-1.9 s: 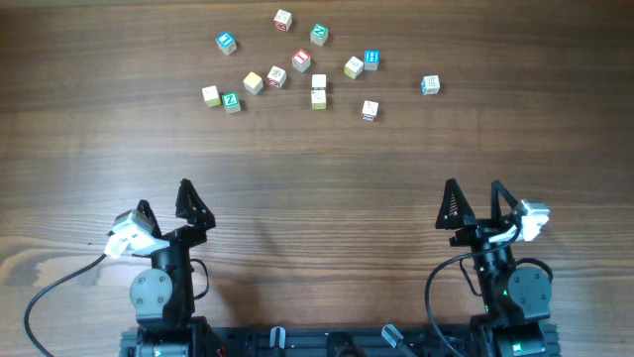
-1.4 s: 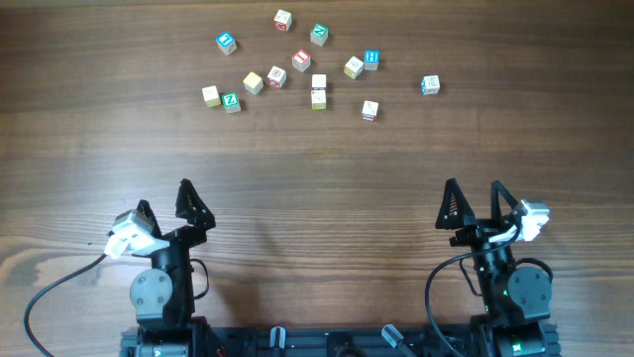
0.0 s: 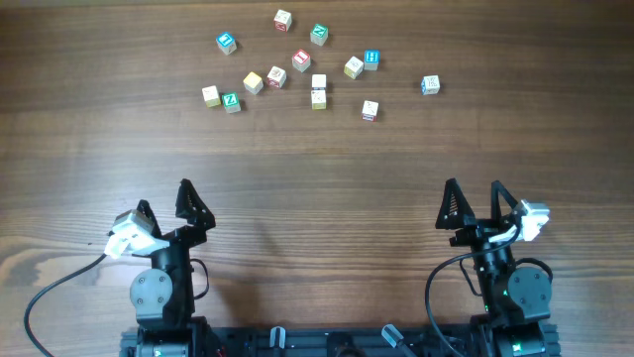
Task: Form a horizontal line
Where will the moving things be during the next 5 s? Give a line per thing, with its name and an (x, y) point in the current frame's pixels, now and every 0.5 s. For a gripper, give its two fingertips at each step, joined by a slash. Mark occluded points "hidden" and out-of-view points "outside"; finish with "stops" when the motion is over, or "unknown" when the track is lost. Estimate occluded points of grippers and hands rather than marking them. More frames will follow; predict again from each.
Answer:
robot's left gripper: (146, 200)/(185, 181) (146, 201)/(185, 181) (143, 200)/(182, 180) (115, 185)/(169, 166) (124, 51)/(183, 31) (188, 45)/(188, 45) (188, 45)/(188, 45) (188, 50)/(188, 50) (190, 54)/(190, 54) (189, 49)/(197, 45) (184, 59)/(224, 41)

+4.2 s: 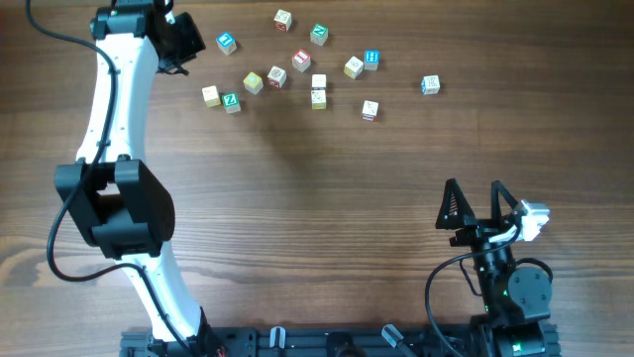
yellow and white letter block: (211, 96) (211, 96) (211, 96) (211, 96) (212, 96) (212, 96) (211, 95) (208, 106) (228, 137) (281, 167) (289, 176)
robot's left gripper: (189, 50)/(190, 50) (178, 51)/(213, 34) (185, 63)/(225, 44) (194, 77)/(219, 66) (200, 95)/(220, 86) (203, 97)/(219, 90) (206, 96)/(216, 92) (178, 71)/(187, 66) (231, 146)/(241, 143) (279, 165)/(292, 164) (285, 173)/(298, 172)

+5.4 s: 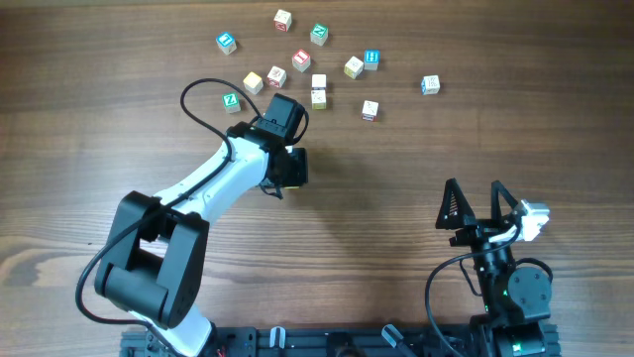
robot's left gripper: (285, 178)/(297, 177) (286, 178)/(301, 177) (277, 179)/(310, 177) (272, 179)/(316, 176) (273, 182)/(311, 180) (283, 176)/(304, 174) (283, 179)/(302, 178) (266, 178)/(310, 175) outside outside outside

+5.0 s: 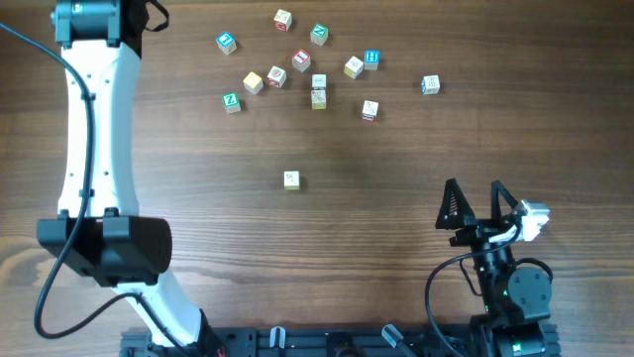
green Z letter block: (231, 102) (231, 102) (232, 102) (233, 103) (234, 103) (229, 117) (227, 139) (241, 148) (251, 163) (257, 177) (260, 178)
robot's left gripper: outside outside (200, 53)/(231, 45) (221, 106)/(246, 100) (228, 102)/(240, 99) (221, 103)/(231, 101) (225, 133)/(236, 131) (231, 140)/(242, 138) (251, 175)/(261, 174) (250, 173)/(268, 171) (255, 174)/(269, 173)

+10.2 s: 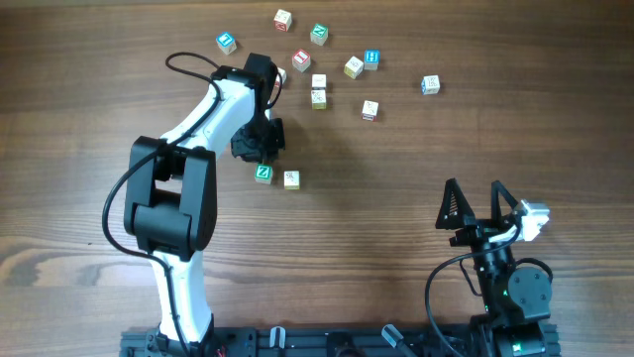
green Z letter block: (263, 174) (263, 176) (263, 178) (266, 178) (271, 178) (276, 178) stops
robot's left gripper: (264, 161)/(272, 160) (267, 164)/(267, 164) (248, 158)/(249, 158) (254, 178)/(254, 178) (260, 175)/(260, 175) (263, 177)/(263, 177) (266, 178)/(266, 178) (271, 141)/(271, 141) (277, 149)/(278, 149) (278, 165)/(278, 165) (280, 169)/(280, 169)

